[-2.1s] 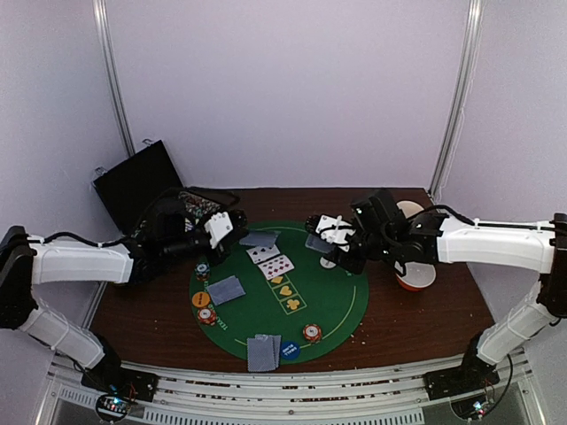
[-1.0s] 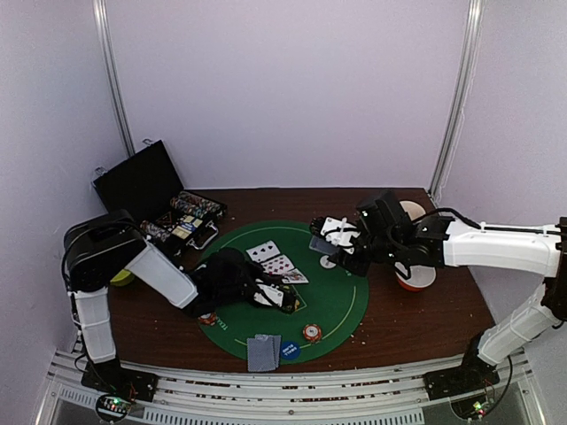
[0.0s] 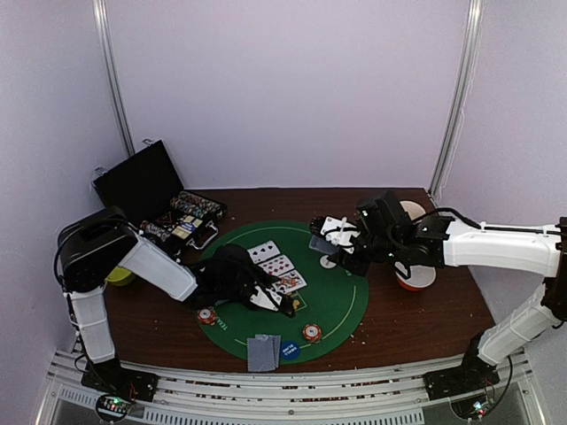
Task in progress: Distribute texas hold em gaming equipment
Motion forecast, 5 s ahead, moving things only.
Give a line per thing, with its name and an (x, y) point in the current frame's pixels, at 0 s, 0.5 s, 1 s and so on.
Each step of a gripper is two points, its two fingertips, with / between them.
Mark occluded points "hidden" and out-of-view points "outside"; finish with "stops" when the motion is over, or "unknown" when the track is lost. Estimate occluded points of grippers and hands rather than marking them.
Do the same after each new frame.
blue-backed playing card: (324, 244) (324, 242) (321, 240) (319, 242) (318, 244) (314, 243) (301, 241) (286, 256) (291, 293) (297, 298) (300, 301)
blue-backed playing card: hidden hidden hidden hidden hidden hidden (320, 241) (326, 235) (332, 232) (334, 234) (336, 234)
deck of blue-backed cards: (324, 245) (324, 243) (321, 241) (319, 243) (319, 245) (319, 244) (321, 242) (326, 236) (332, 233) (334, 235) (336, 235)
robot's left gripper: (278, 279)/(274, 290) (264, 221)/(272, 248) (290, 198)/(303, 215) (303, 221)/(315, 233) (311, 230)/(321, 239) (300, 227)/(309, 233) (292, 229)/(292, 229) (265, 264)/(266, 264) (277, 297)/(277, 297) (286, 310)/(286, 310) (288, 308)/(291, 303)
robot's right gripper: (329, 258)/(337, 240) (329, 258)/(337, 240) (326, 253)/(333, 234) (322, 257)/(329, 239) (319, 258)/(327, 240) (320, 257)/(328, 239) (322, 255)/(330, 237) (332, 247)/(341, 231) (335, 246)/(345, 230) (338, 249)/(348, 233) (341, 247)/(351, 230)

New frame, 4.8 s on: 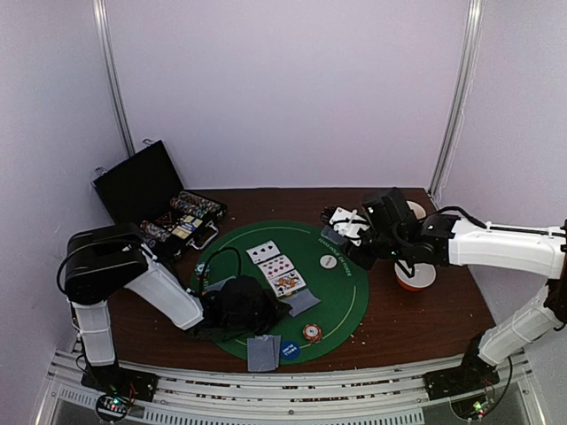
blue-backed playing card: (336, 235) (337, 234) (331, 237) (324, 241) (318, 243) (308, 239) (287, 228) (298, 288) (311, 304) (312, 310) (310, 313)
deck of blue-backed cards: (336, 236) (337, 235) (332, 238) (324, 242) (320, 244) (320, 242) (323, 235) (338, 223) (349, 223) (355, 226) (356, 229)
robot's left gripper: (289, 307)/(289, 307) (281, 306)/(290, 294) (271, 225)/(293, 219) (302, 231)/(320, 242) (307, 230)/(318, 235) (299, 223)/(303, 226) (275, 223)/(275, 224) (281, 296)/(281, 296) (299, 306)/(299, 305) (300, 315)/(300, 315) (300, 317)/(300, 317)
robot's right gripper: (340, 248)/(350, 232) (341, 247)/(351, 231) (331, 256)/(339, 238) (321, 252)/(328, 232) (318, 257)/(324, 238) (320, 254)/(327, 235) (325, 249)/(333, 231) (341, 236)/(352, 221) (353, 238)/(365, 223) (357, 242)/(370, 227) (358, 242)/(370, 227)

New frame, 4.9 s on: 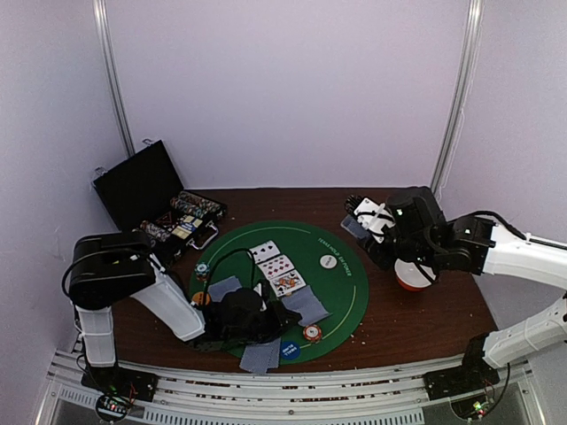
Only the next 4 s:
deck of blue-backed cards: (355, 228) (360, 240) (364, 253) (369, 268) (374, 285) (379, 302) (382, 310) stops
robot's left gripper: (300, 317)/(300, 317) (297, 317)/(302, 312) (291, 296)/(297, 290) (269, 280)/(278, 276) (205, 227)/(218, 226) (179, 225)/(193, 225) (134, 200)/(165, 194) (113, 227)/(146, 226) (121, 238)/(153, 239)
robot's right gripper: (358, 243)/(370, 227) (358, 245)/(371, 229) (359, 263)/(372, 250) (366, 293)/(381, 284) (373, 321)/(389, 314) (360, 316)/(395, 305) (382, 197)/(416, 197) (426, 220)/(457, 224) (427, 240)/(456, 243)

